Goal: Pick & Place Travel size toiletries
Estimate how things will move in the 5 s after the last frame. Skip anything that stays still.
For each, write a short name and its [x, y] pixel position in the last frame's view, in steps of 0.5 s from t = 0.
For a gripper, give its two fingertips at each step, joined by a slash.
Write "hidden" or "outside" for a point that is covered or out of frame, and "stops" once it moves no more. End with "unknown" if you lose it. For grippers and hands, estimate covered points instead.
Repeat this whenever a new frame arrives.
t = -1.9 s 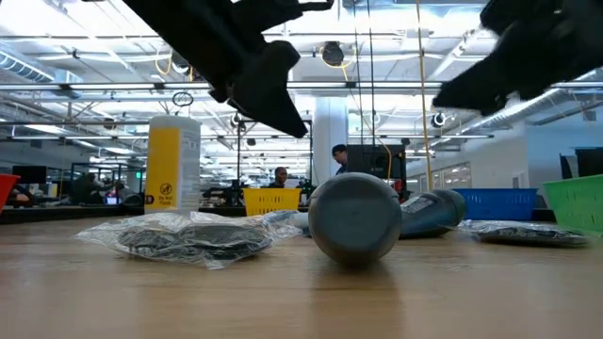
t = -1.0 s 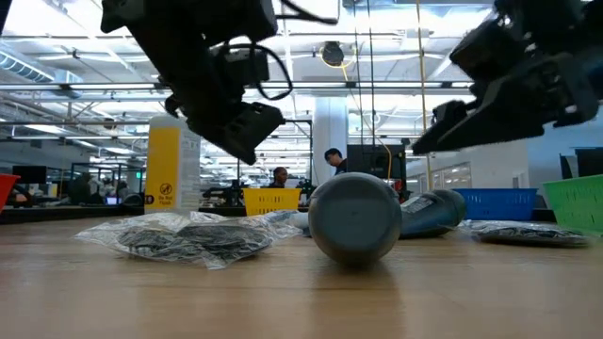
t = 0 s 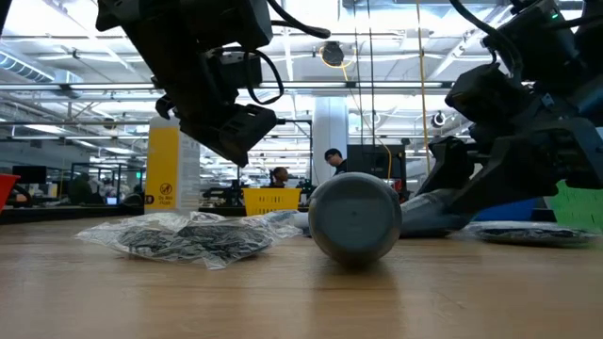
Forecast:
dark gray toiletry tube: [428, 214] [428, 214] [427, 192] [426, 169] [466, 158] [473, 174] [470, 187] hidden hidden hidden hidden
robot's left gripper: [235, 159]/[245, 164] [236, 159]/[246, 164] [236, 159]/[246, 164] [237, 159]/[247, 164] [248, 156]/[259, 161] [248, 156]/[259, 160] [248, 156]/[259, 161] [248, 156]/[259, 161] [249, 157]/[260, 161] [270, 147]/[282, 150] [305, 104]/[315, 105]
robot's right gripper: [437, 219]/[411, 212] [437, 219]/[411, 212] [439, 222]/[417, 216] [432, 169]/[424, 166] [475, 151]/[476, 143] [478, 182]/[474, 172] [478, 189]/[476, 178] [454, 170]/[458, 158] [389, 143]/[386, 141] [430, 204]/[421, 200] [426, 214]/[419, 208]

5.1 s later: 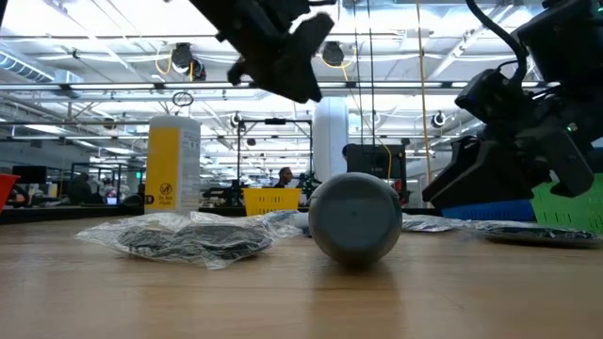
round black item in clear wrapper: [190, 238] [190, 238] [190, 238] [190, 238] [212, 205] [240, 163] [268, 121] [291, 157] [292, 170] hidden hidden
robot's left gripper: [310, 102]/[321, 100] [313, 153]/[320, 150] [236, 169]/[234, 165] [280, 205]/[262, 200] [266, 239]/[248, 229] [222, 194]/[221, 194] [290, 98]/[290, 98] [304, 134]/[304, 134] [304, 150]/[304, 150] [287, 178]/[285, 184] [295, 156]/[301, 159]

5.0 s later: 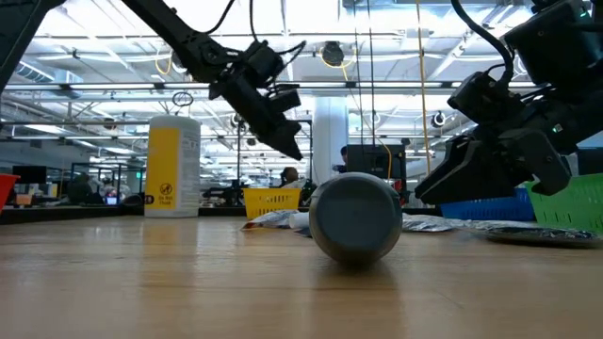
robot's left gripper: [295, 156]/[301, 159] [293, 186]/[293, 186] [282, 185]/[282, 185] [285, 155]/[285, 155] [299, 143]/[299, 143] [269, 112]/[269, 111] [268, 76]/[268, 76] [267, 60]/[266, 59] [268, 55]/[267, 54] [292, 82]/[291, 81] [287, 103]/[287, 102]
robot's right gripper: [416, 209]/[411, 204] [416, 209]/[411, 204] [416, 210]/[411, 204] [420, 216]/[414, 210] [424, 220]/[418, 215] [414, 202]/[408, 199] [414, 158]/[399, 158] [418, 160]/[400, 161] [410, 173]/[396, 172] [390, 182]/[377, 178] [374, 160]/[360, 162]

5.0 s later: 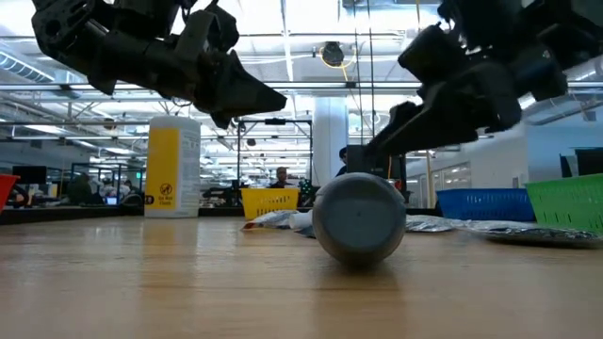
dark blue razor pack: [343, 229] [343, 229] [343, 226] [350, 195] [361, 147] [358, 136] [358, 137] [356, 143] [282, 116] [174, 62] hidden
small white bottle: [318, 221] [318, 221] [316, 204] [327, 211] hidden hidden hidden hidden hidden hidden hidden
robot's left gripper: [287, 103]/[287, 102] [283, 97]/[283, 96] [283, 97]/[282, 96] [285, 81]/[285, 79] [333, 120]/[339, 89] [373, 160]/[381, 125] [374, 148]/[376, 139] [371, 154]/[373, 149] [331, 140]/[332, 135] [32, 71]/[31, 62] outside
robot's right gripper: [374, 160]/[360, 162] [367, 209]/[350, 201] [370, 243]/[355, 236] [380, 208]/[371, 207] [381, 158]/[376, 147] [378, 153]/[374, 142] [377, 158]/[373, 147] [379, 167]/[373, 148] [392, 185]/[383, 159] [387, 175]/[380, 153] [386, 174]/[379, 153]

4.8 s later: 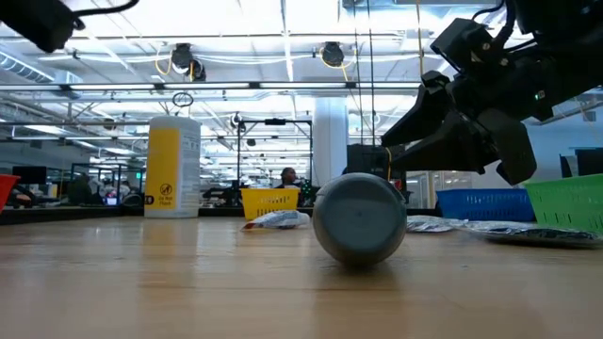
red plastic basket: [3, 193] [3, 193] [3, 193] [3, 193] [3, 193] [3, 193] hidden [3, 193] [13, 201] [8, 204] [8, 201]
robot's left gripper: outside outside outside outside outside outside outside outside [192, 84]/[192, 83] [67, 232]/[67, 232] outside
robot's right gripper: [386, 173]/[379, 152] [388, 176]/[379, 156] [388, 176]/[379, 156] [388, 176]/[379, 156] [388, 176]/[379, 156] [388, 175]/[379, 156] [388, 175]/[379, 156] [385, 175]/[378, 158] [402, 174]/[380, 164] [396, 177]/[378, 169] [396, 176]/[377, 169]

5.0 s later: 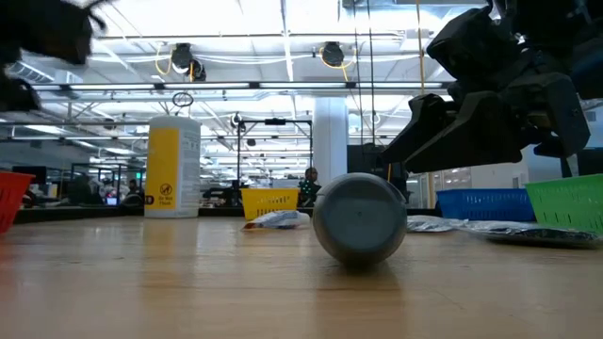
small white bottle: hidden hidden hidden hidden hidden hidden hidden [332, 218] [330, 219] [388, 206] [487, 184]
robot's left gripper: outside outside outside outside [176, 48]/[176, 48] [256, 118]/[259, 116] [263, 160]/[267, 160] [265, 165]/[269, 165] stops
robot's right gripper: [396, 176]/[377, 169] [394, 176]/[376, 169] [394, 176]/[376, 169] [394, 174]/[376, 168] [442, 114]/[422, 110] [410, 129]/[412, 134] [355, 206]/[370, 209] [331, 225]/[337, 224] [349, 175]/[349, 176] [346, 246]/[334, 232] [400, 170]/[396, 170]

